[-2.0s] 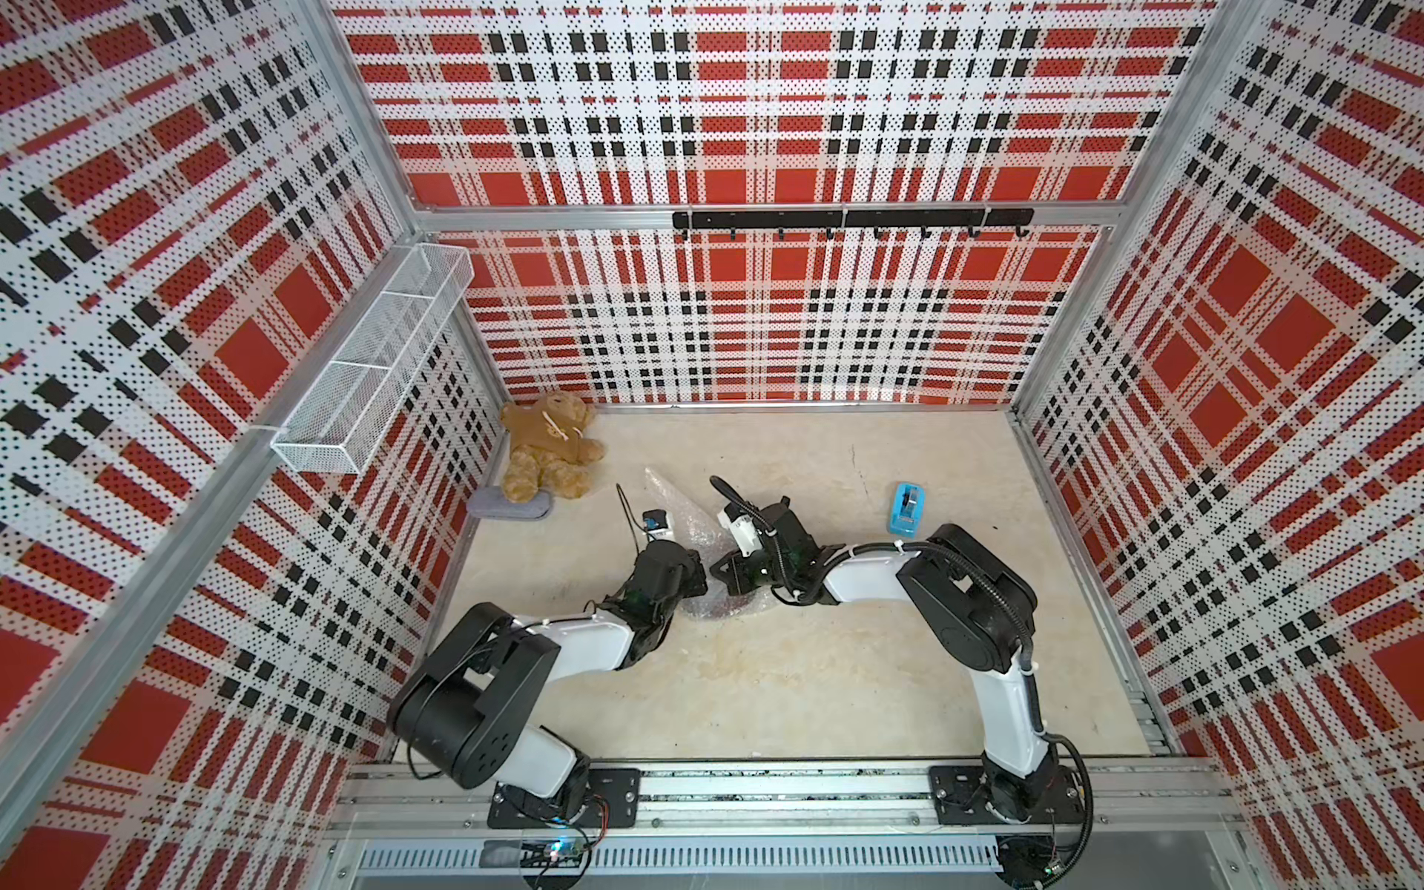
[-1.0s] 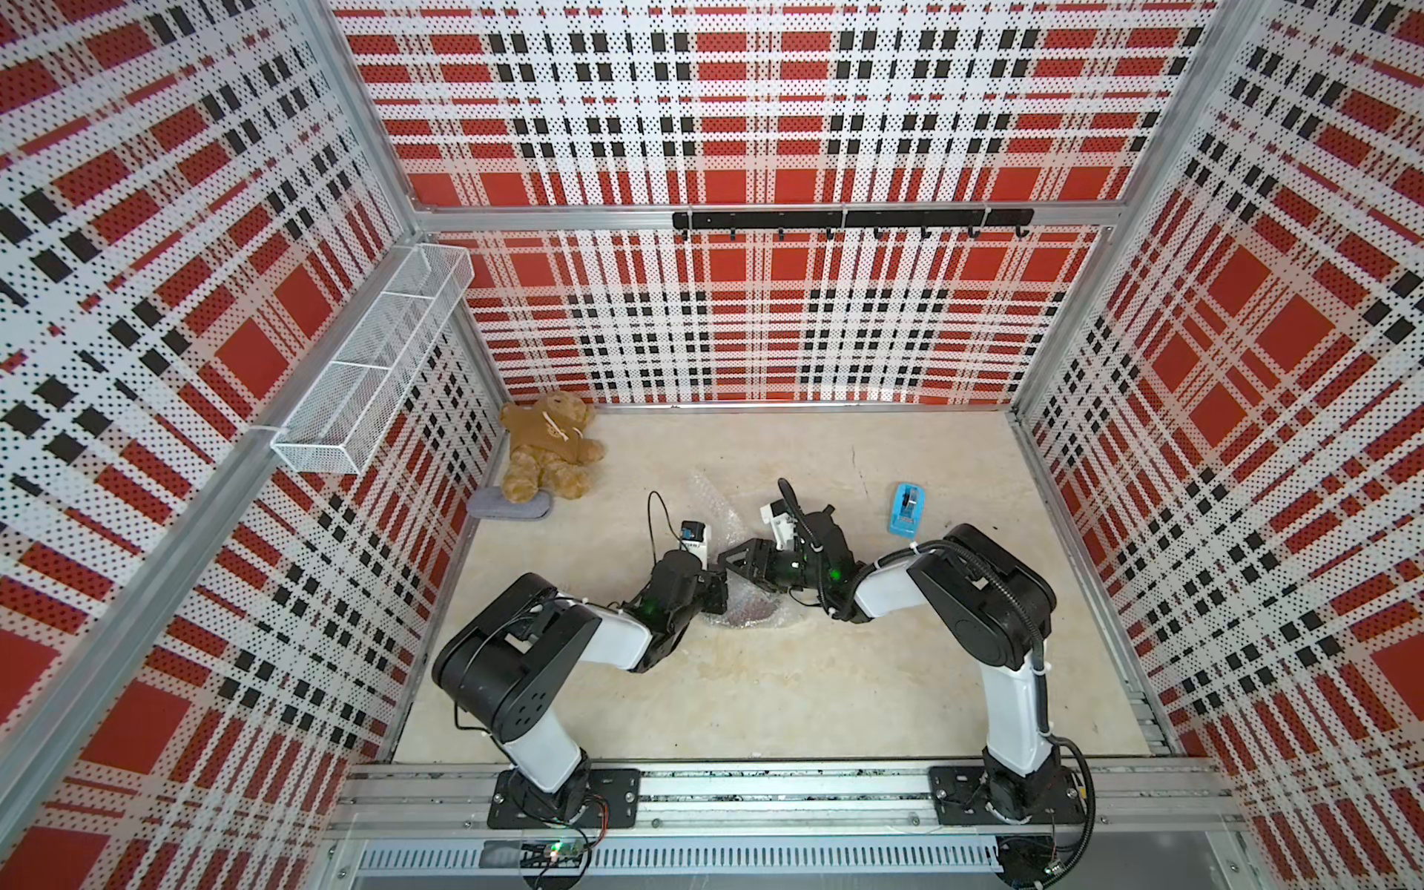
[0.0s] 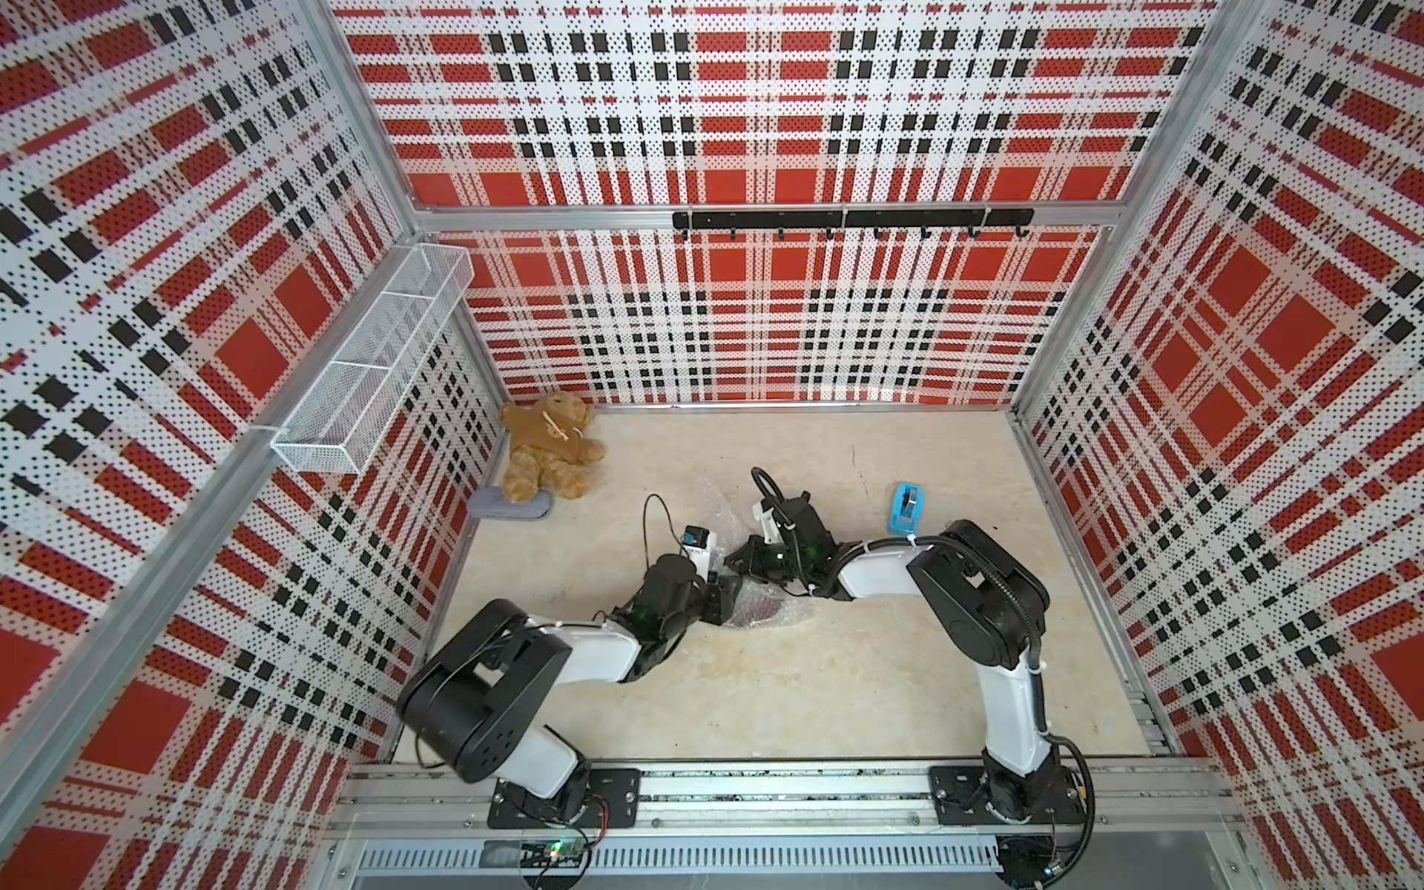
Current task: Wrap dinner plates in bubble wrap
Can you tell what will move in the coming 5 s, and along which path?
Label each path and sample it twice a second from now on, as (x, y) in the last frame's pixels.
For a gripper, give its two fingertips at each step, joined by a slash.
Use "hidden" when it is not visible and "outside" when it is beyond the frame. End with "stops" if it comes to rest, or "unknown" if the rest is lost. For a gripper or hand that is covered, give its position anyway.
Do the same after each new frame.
clear bubble wrap sheet: (745, 570) (744, 571) (743, 574) (743, 574) (743, 574) (743, 574) (745, 577) (750, 590) (756, 592) (764, 598) (769, 599)
robot's left gripper: (715, 573)/(740, 577) (651, 487)/(686, 477) (717, 480)/(745, 479) (692, 487)/(713, 483) (696, 489)/(714, 490) (702, 476)/(707, 477) (717, 495)/(718, 495) (755, 552)/(755, 552) (747, 596)/(748, 597) (768, 624)/(768, 624) (772, 630)/(773, 631)
robot's right gripper: (725, 565)/(726, 565) (725, 566)/(726, 567) (725, 566)/(726, 567) (726, 567)/(727, 567) (726, 567)/(727, 568) (726, 567)/(727, 568) (728, 569)/(729, 570) (730, 573)/(731, 573) (730, 574)/(731, 575) (739, 574)/(743, 575) (779, 554)/(792, 557)

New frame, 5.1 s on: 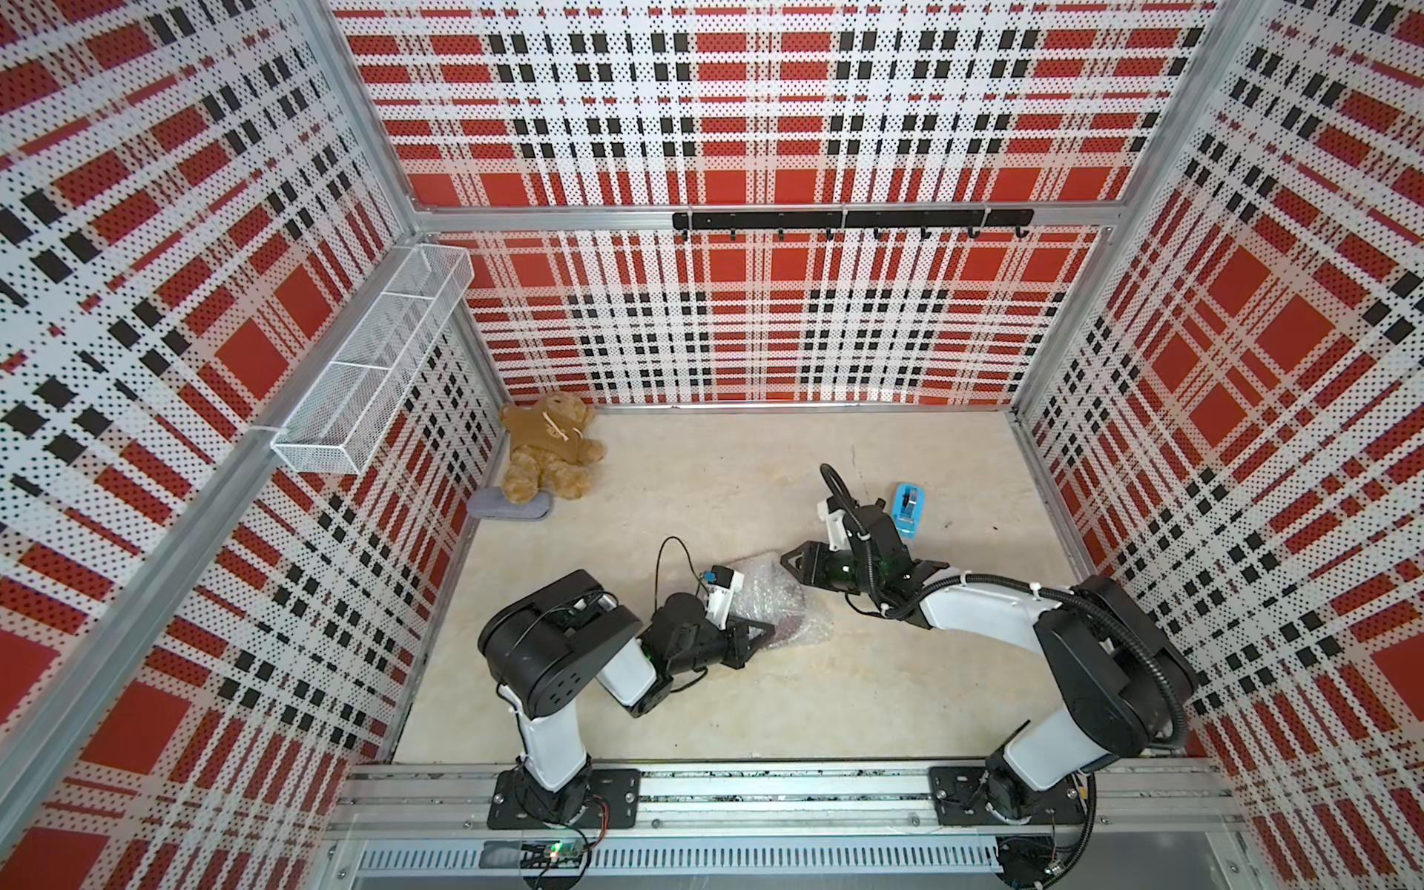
dark round dinner plate: (763, 610) (761, 610) (761, 607) (757, 587) (760, 581) (766, 581) stops
robot's left gripper: (772, 631)/(773, 631) (774, 632)/(774, 633) (760, 605)/(775, 609) (706, 558)/(725, 555) (724, 553)/(740, 552) (747, 576)/(756, 577) (754, 585)/(762, 586) (758, 588)/(764, 589) (760, 591)/(761, 591) (760, 593)/(764, 593) (776, 566)/(781, 566)
robot's right gripper: (781, 560)/(796, 564) (758, 606)/(765, 606) (763, 603)/(764, 603) (746, 568)/(747, 568) (755, 574)/(756, 574) (757, 573)/(759, 573) (793, 557)/(803, 557) (794, 579)/(804, 580) (773, 583)/(775, 583) (774, 615)/(775, 615) (774, 614)/(775, 614)

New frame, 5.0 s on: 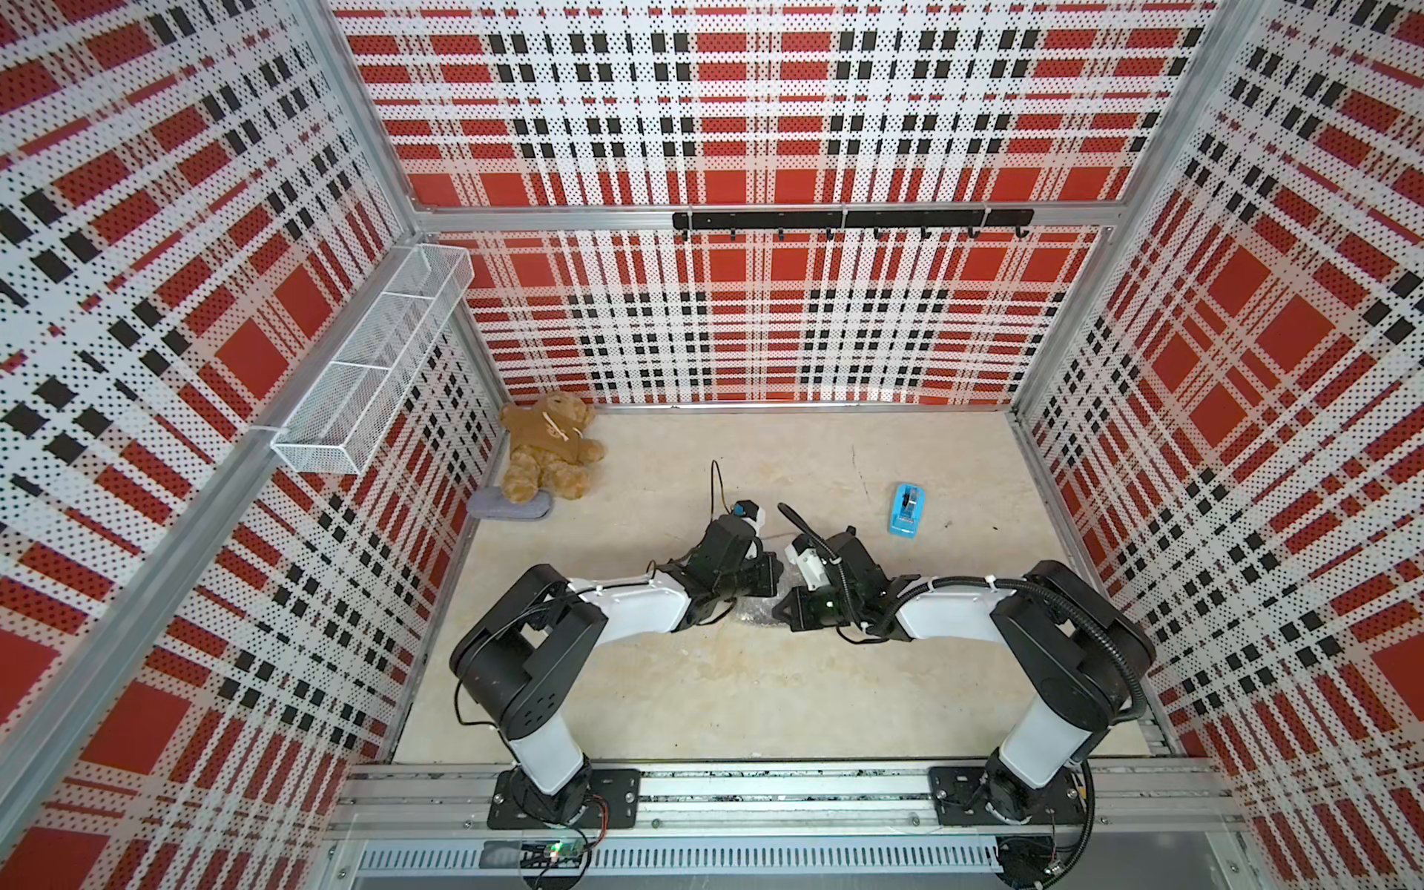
robot's right gripper: (774, 614)/(775, 614) (774, 614)/(775, 614) (775, 614)/(776, 614) (837, 532)/(853, 535) (903, 543)/(927, 553) (894, 534)/(912, 542) (892, 524)/(906, 532) (894, 533)/(904, 539) (899, 533)/(904, 535) (906, 511)/(907, 512) (908, 512)/(909, 512)

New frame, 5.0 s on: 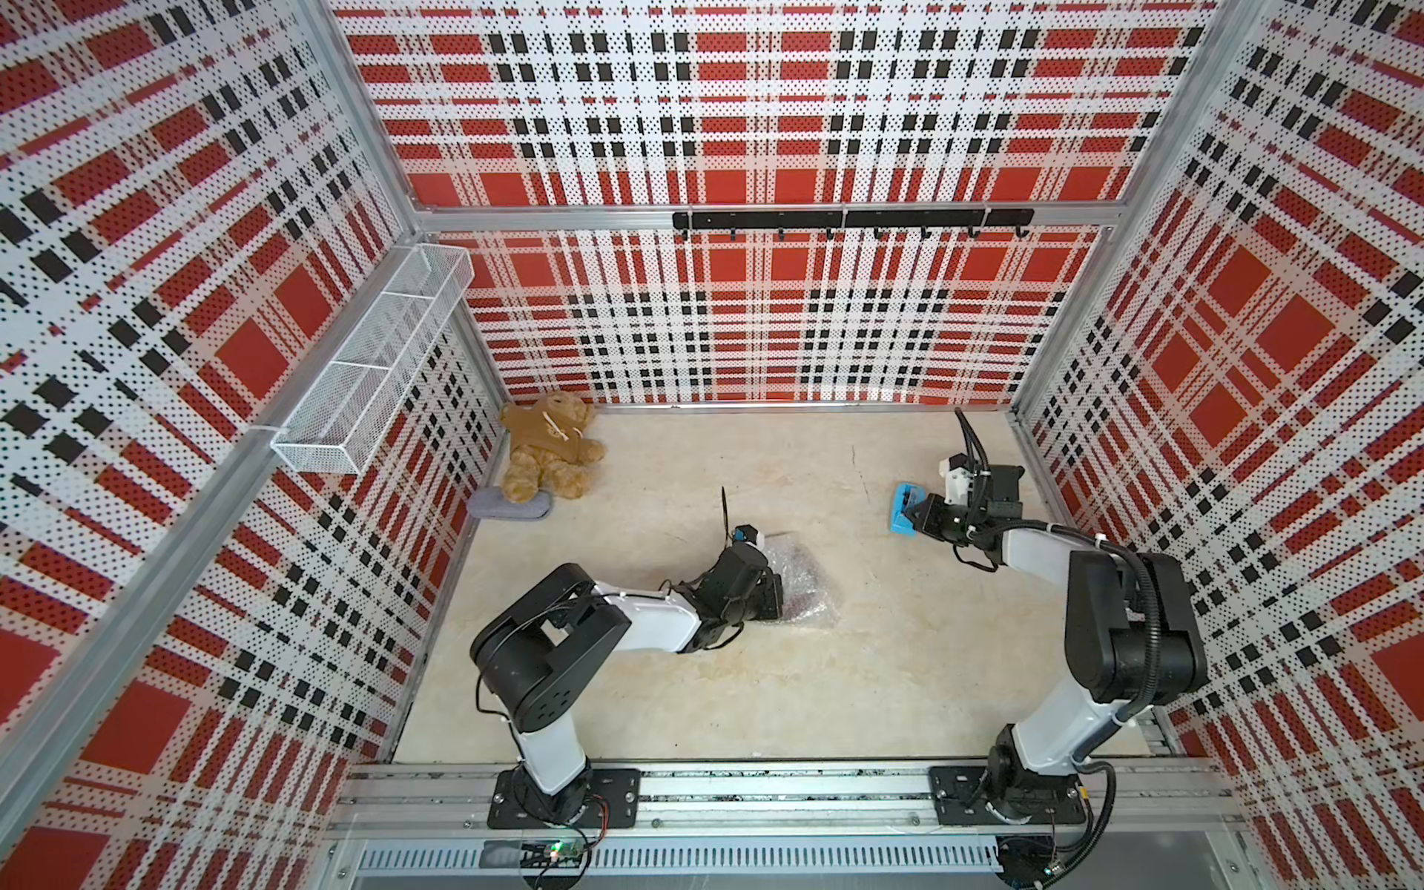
robot's right gripper: (908, 512)/(909, 512) (908, 515)/(909, 516) (907, 494)/(908, 495) (912, 474)/(913, 474) (913, 474)/(914, 474) (913, 478)/(914, 479) (918, 458)/(919, 459) (921, 452)/(923, 453) (925, 447)/(927, 447) (914, 542)/(915, 543) (898, 611)/(899, 611)

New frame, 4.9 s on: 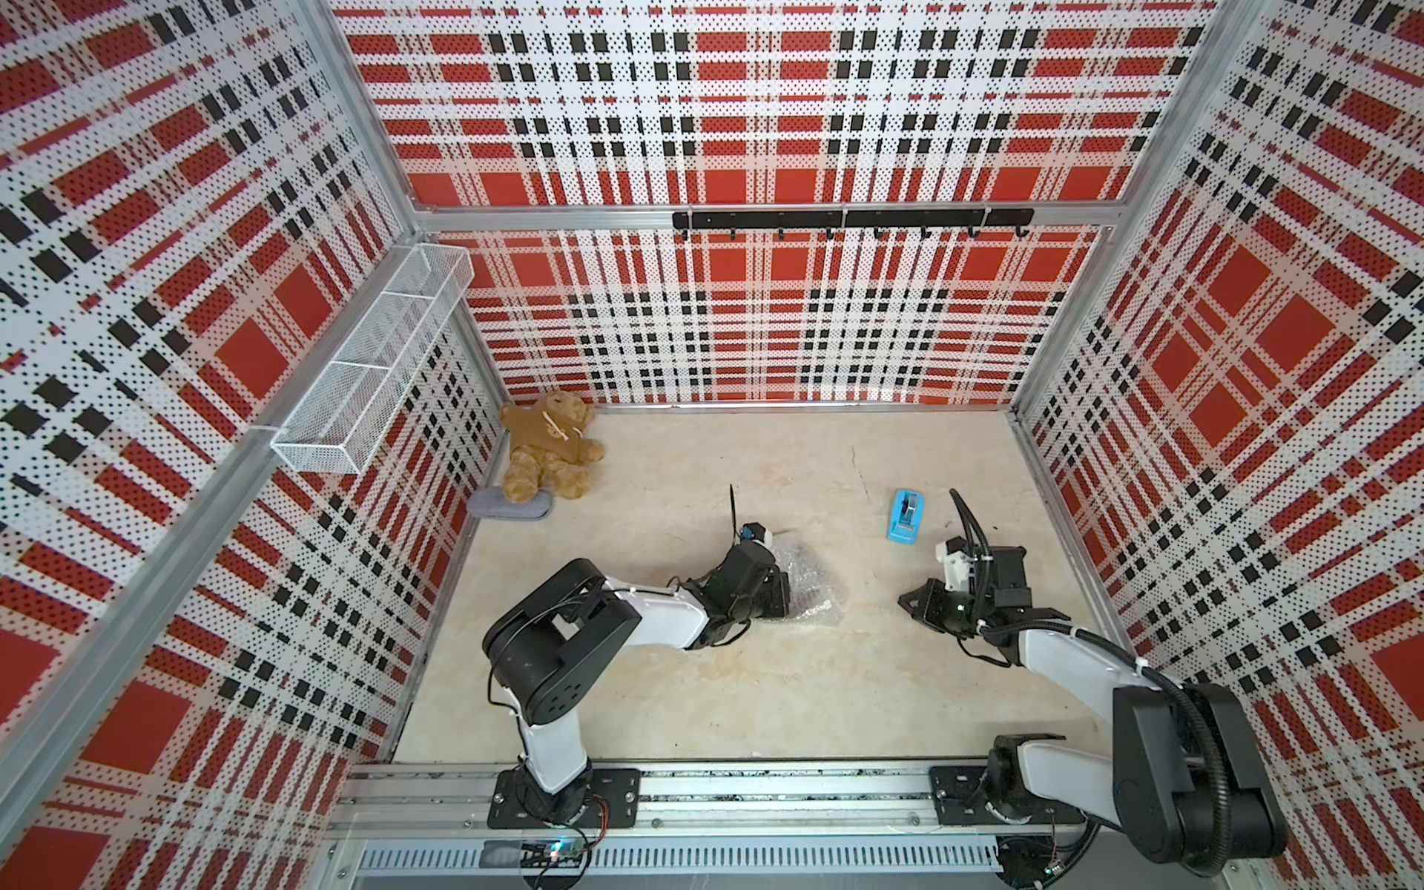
robot's right gripper: (900, 601)/(901, 602) (886, 602)/(907, 614) (907, 573)/(952, 597) (902, 553)/(930, 565) (897, 541)/(913, 548) (892, 544)/(906, 551) (900, 543)/(907, 547) (904, 546)/(905, 546) (902, 545)/(903, 546) (908, 555)/(909, 556) (917, 534)/(918, 534)

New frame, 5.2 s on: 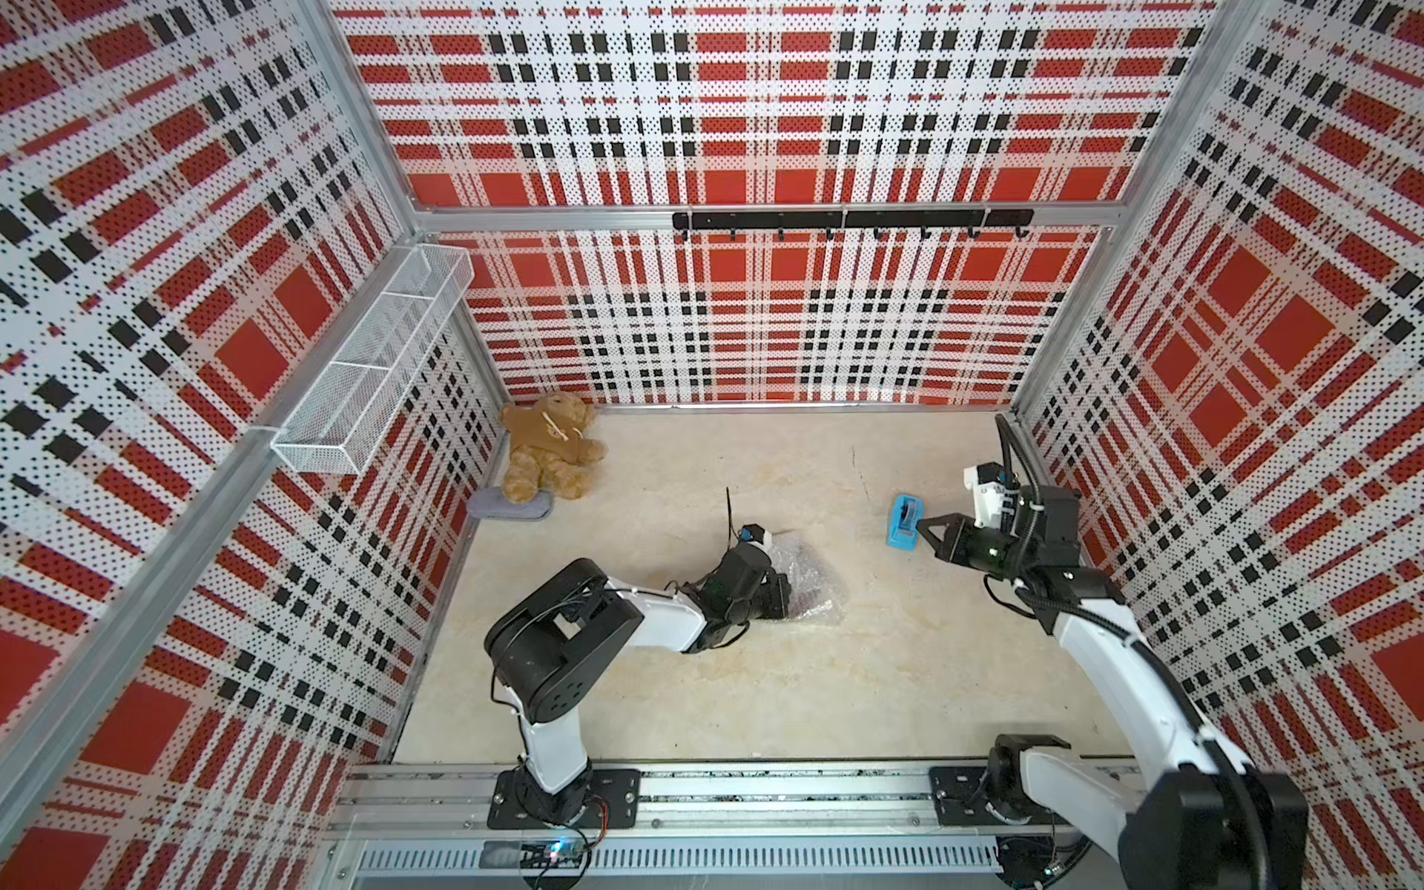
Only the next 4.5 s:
robot's right gripper: (918, 524)/(920, 525) (865, 573)/(866, 572) (804, 582)/(805, 582) (781, 560)/(782, 560) (782, 563)/(784, 563) (779, 560)/(793, 559) (785, 556)/(802, 555) (792, 566)/(793, 566) (790, 578)/(791, 578) (798, 593)/(800, 593)

